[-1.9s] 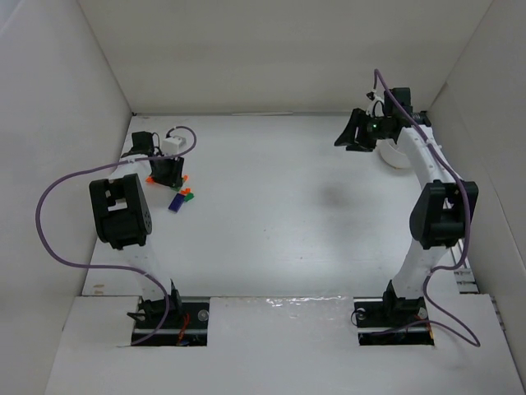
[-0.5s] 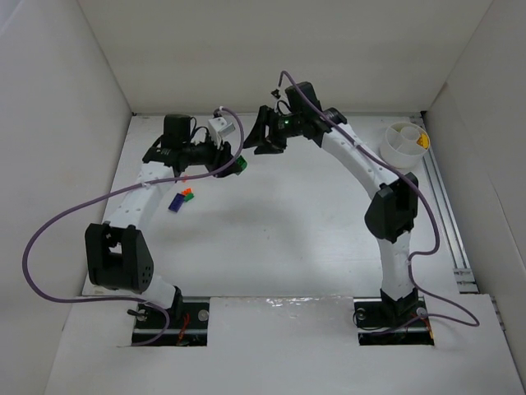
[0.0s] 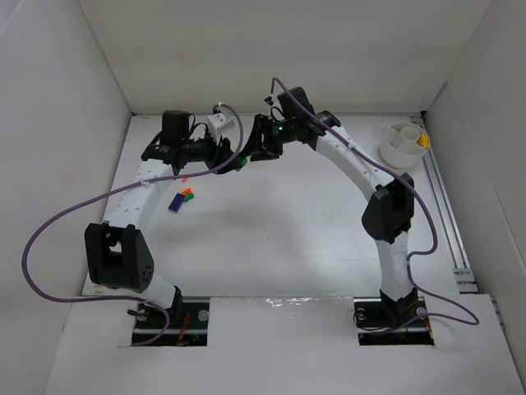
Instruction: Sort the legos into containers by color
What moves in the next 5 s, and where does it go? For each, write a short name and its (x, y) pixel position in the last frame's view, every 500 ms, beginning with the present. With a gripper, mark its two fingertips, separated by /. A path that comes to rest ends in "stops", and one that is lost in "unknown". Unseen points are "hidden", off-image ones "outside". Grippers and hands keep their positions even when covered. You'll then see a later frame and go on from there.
larger green lego brick: (241, 164) (242, 165) (290, 139) (362, 122) (398, 121) (392, 123) (397, 124) (395, 128) (393, 130) (394, 134) (394, 145)
robot's left gripper: (238, 158)/(242, 163) (238, 160)/(242, 166) (232, 150)/(246, 171) (220, 144)/(237, 164) stops
robot's right gripper: (241, 156)/(249, 159) (240, 164)/(243, 165) (256, 152)/(259, 153) (387, 114)/(390, 116) (404, 118)/(409, 118) (398, 116)/(402, 116) (402, 116)/(406, 116) (397, 125)/(401, 125) (394, 128)/(398, 127) (395, 128)/(401, 127) (391, 126)/(398, 125)

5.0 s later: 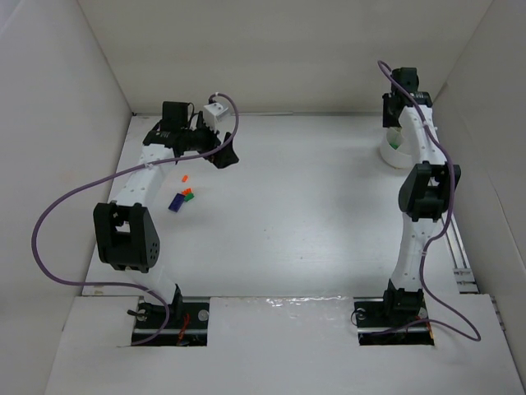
dark blue lego brick: (177, 202) (177, 202) (177, 202) (178, 201) (181, 198) (178, 195) (172, 193) stops
robot's left gripper: (220, 143)/(238, 159) (173, 176)/(192, 188) (178, 188)/(188, 194) (184, 192)/(193, 197) (189, 189)/(195, 193) (182, 188)/(193, 194) (174, 179)/(189, 186) (188, 179)/(197, 185) (190, 191)/(198, 196) (187, 193)/(196, 197) (186, 195)/(195, 199)
robot's right gripper: (391, 126)/(398, 125) (347, 112)/(354, 112) (335, 126)/(340, 127) (334, 127)/(340, 127) (333, 131)/(339, 131) stops

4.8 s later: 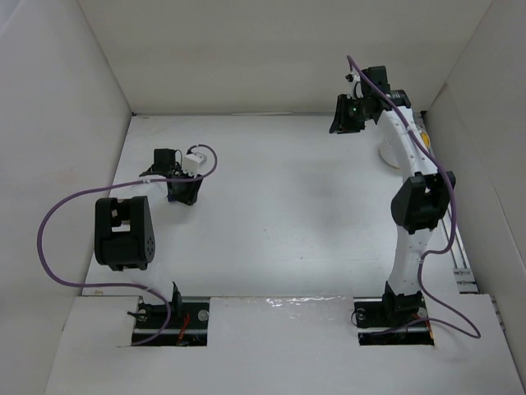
small green lego piece: hidden hidden (191, 197) (208, 180) (233, 166) (248, 164) (250, 165) (250, 167) (292, 147) (359, 129) (400, 122)
robot's left gripper: (186, 194)/(195, 199) (185, 196)/(193, 199) (186, 201)/(190, 202) (197, 187)/(200, 189) (233, 166)/(235, 168) (246, 168)/(248, 170) (247, 166)/(249, 169) (246, 169)/(248, 171) (233, 157)/(249, 175) (214, 145)/(236, 161) (213, 145)/(236, 160)
robot's right gripper: (331, 131)/(336, 132) (330, 132)/(335, 133) (328, 132)/(334, 133) (305, 152)/(310, 155) (254, 156)/(258, 161) (246, 156)/(251, 162) (247, 159)/(252, 164) (245, 164)/(247, 166) (267, 154)/(270, 155) (397, 111)/(401, 113) (406, 113)/(409, 115)

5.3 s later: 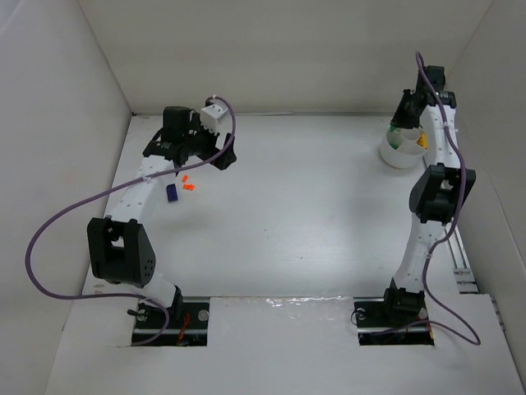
small green lego piece: (393, 128) (395, 128) (395, 130) (392, 141) (392, 141) (392, 141) (392, 141) (392, 141) hidden hidden (392, 141)
larger orange lego piece: hidden hidden hidden hidden (152, 178) (152, 178) (152, 178) (152, 178) (157, 175) (169, 169) (214, 167)
robot's left gripper: (214, 143)/(236, 158) (214, 144)/(236, 158) (214, 144)/(236, 159) (214, 144)/(236, 159) (164, 155)/(190, 159) (152, 183)/(180, 182) (147, 175)/(164, 178) (140, 174)/(155, 177) (150, 175)/(154, 177) (174, 161)/(175, 162) (217, 168)/(217, 168)
robot's right gripper: (394, 124)/(398, 125) (398, 125)/(402, 126) (395, 123)/(402, 126) (395, 125)/(401, 127) (348, 110)/(354, 111) (333, 128)/(339, 129) (331, 128)/(337, 130) (328, 130)/(334, 131) (327, 129)/(333, 131) (303, 149)/(307, 154) (262, 158)/(263, 161)

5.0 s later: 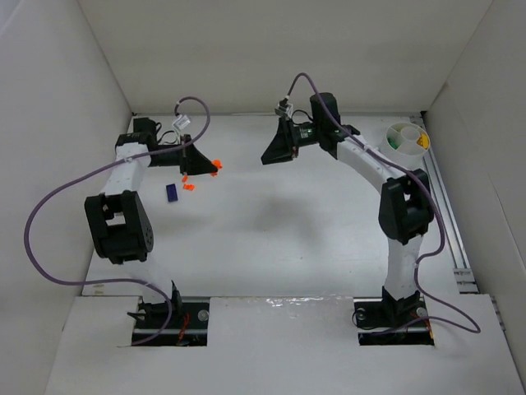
larger orange lego piece: (215, 167) (237, 179) (247, 185) (253, 190) (252, 191) (270, 185) (322, 169) (374, 153) (404, 142) (415, 138) (411, 142)
robot's left gripper: (217, 168)/(218, 168) (239, 179)/(239, 181) (250, 187)/(250, 188) (255, 191)/(254, 193) (255, 192)/(255, 193) (250, 185)/(249, 194) (226, 169)/(238, 187) (203, 162)/(227, 167) (202, 161)/(227, 163) stops
robot's right gripper: (262, 158)/(263, 162) (267, 169)/(267, 168) (270, 194)/(267, 185) (261, 200)/(256, 188) (253, 194)/(251, 190) (254, 192)/(253, 188) (322, 157)/(324, 154) (387, 142)/(390, 144) (413, 138)/(415, 143) (420, 135)/(420, 140) (416, 140)/(417, 144)

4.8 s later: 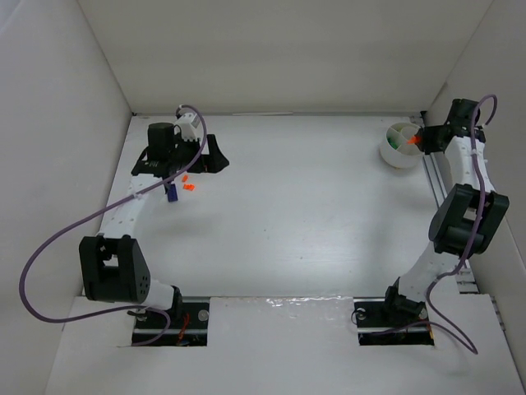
larger orange lego piece: (413, 140) (409, 145) (406, 148) (404, 149) hidden hidden (404, 149) (404, 149) hidden hidden hidden
robot's left gripper: (204, 160)/(228, 162) (204, 158)/(228, 160) (202, 156)/(227, 158) (197, 156)/(221, 159) (182, 173)/(202, 184) (177, 179)/(185, 187) (180, 178)/(184, 185) (191, 177)/(191, 185) (193, 182)/(192, 189) (194, 183)/(193, 190) (194, 186)/(193, 190)
robot's right gripper: (418, 138)/(418, 142) (414, 142)/(414, 147) (411, 144)/(411, 151) (388, 125)/(391, 130) (318, 124)/(332, 122) (304, 141)/(318, 139) (293, 144)/(307, 144) (292, 140)/(305, 141) (294, 138)/(307, 140) stops

